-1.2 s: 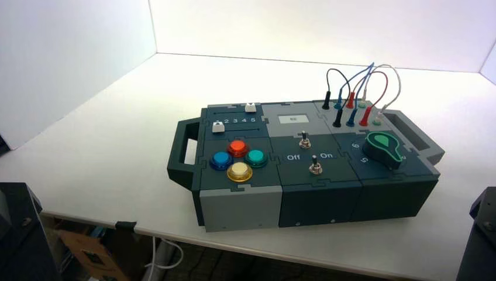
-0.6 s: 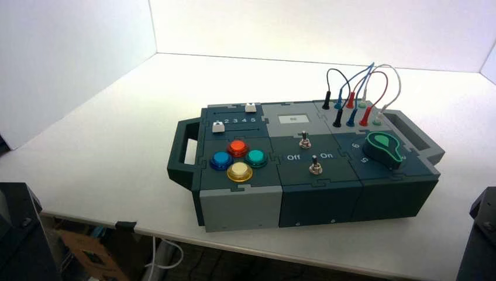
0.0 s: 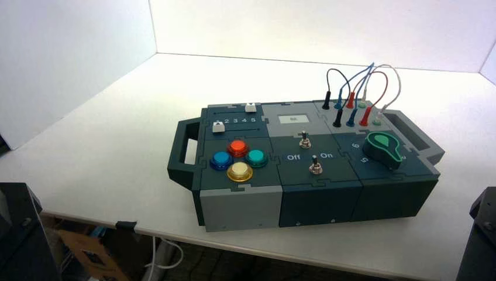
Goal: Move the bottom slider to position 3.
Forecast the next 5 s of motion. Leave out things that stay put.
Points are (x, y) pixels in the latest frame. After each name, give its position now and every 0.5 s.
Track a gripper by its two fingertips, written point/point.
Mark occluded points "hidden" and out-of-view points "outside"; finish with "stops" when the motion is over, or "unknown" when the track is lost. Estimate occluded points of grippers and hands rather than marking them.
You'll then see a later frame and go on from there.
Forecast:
robot's left gripper: outside (148, 19)/(148, 19) (178, 72)/(179, 72) (186, 100)/(186, 100) (203, 115)/(203, 115) (210, 121)/(210, 121) (212, 122)/(212, 122) (218, 122)/(218, 122) (218, 122)/(218, 122) (205, 121)/(206, 121) (208, 119)/(208, 119)

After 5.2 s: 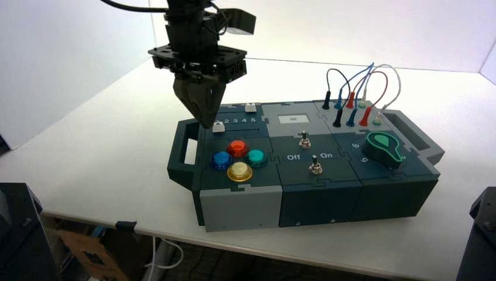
white slider knob: (219, 127) (219, 127) (224, 127) (227, 127) (228, 127) (230, 126) (232, 126) (234, 126) stops
robot's left gripper: (208, 124)/(208, 124) (209, 132)/(209, 132) (217, 122)/(217, 122) (217, 124)/(217, 125) (218, 126)/(218, 126) (220, 126)/(220, 126) (222, 126)/(222, 126) (225, 125)/(225, 125) (227, 126)/(227, 126) (215, 84)/(215, 84) outside

